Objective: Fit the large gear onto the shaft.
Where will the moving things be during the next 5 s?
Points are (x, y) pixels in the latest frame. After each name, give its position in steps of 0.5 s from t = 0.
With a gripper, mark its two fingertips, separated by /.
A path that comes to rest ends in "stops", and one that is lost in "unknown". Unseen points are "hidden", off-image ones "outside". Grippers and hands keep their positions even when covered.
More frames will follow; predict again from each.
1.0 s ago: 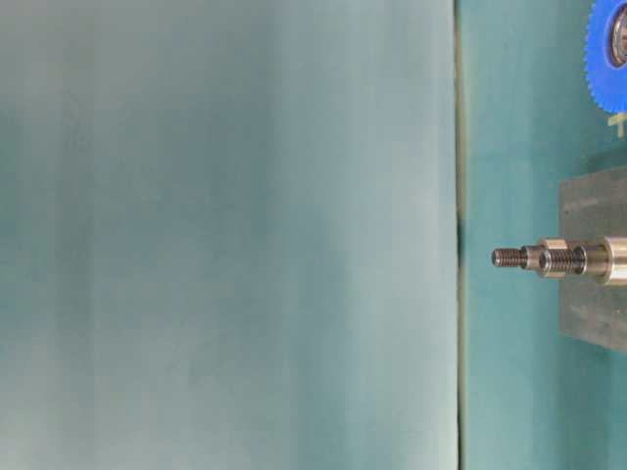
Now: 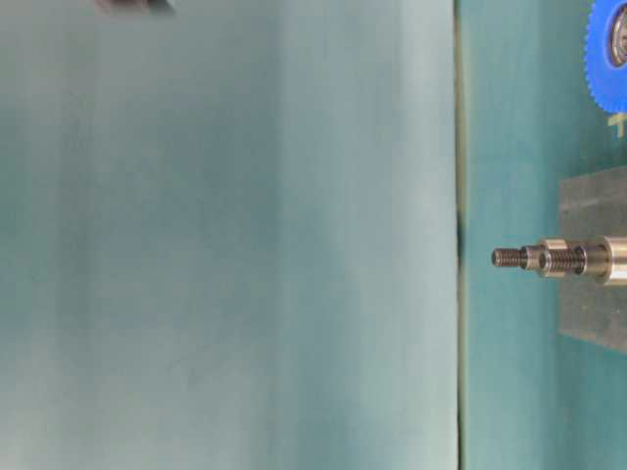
large blue gear: (625, 37) (625, 37) (625, 37) (625, 33) (577, 69) (455, 178) (461, 249) (483, 257) (493, 255) (512, 257) (523, 258)
robot's right gripper: outside (568, 15)/(525, 28) (623, 49)/(570, 55) outside/(594, 45) (595, 39)/(568, 43) (418, 180)/(409, 171) (449, 262)/(438, 248) (467, 265)/(455, 251) (475, 262)/(463, 248) (484, 268)/(464, 245) (486, 289)/(465, 266)

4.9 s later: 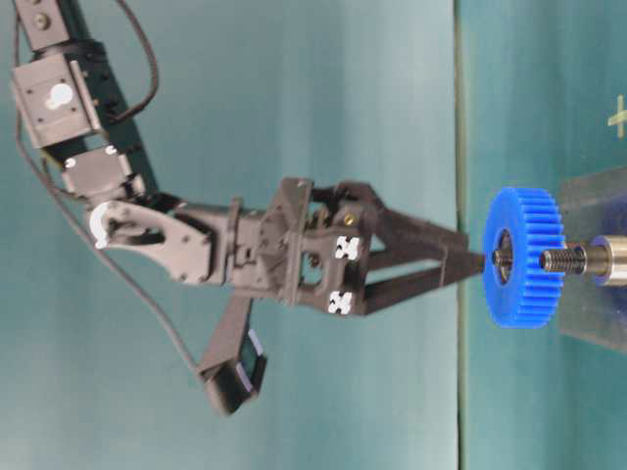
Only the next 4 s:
robot's right gripper: (479, 280)/(459, 257) (512, 290)/(487, 267) (417, 266)/(405, 248) (362, 142)/(358, 142) (410, 49)/(398, 66) (405, 58)/(393, 80) (391, 71)/(381, 93) stops

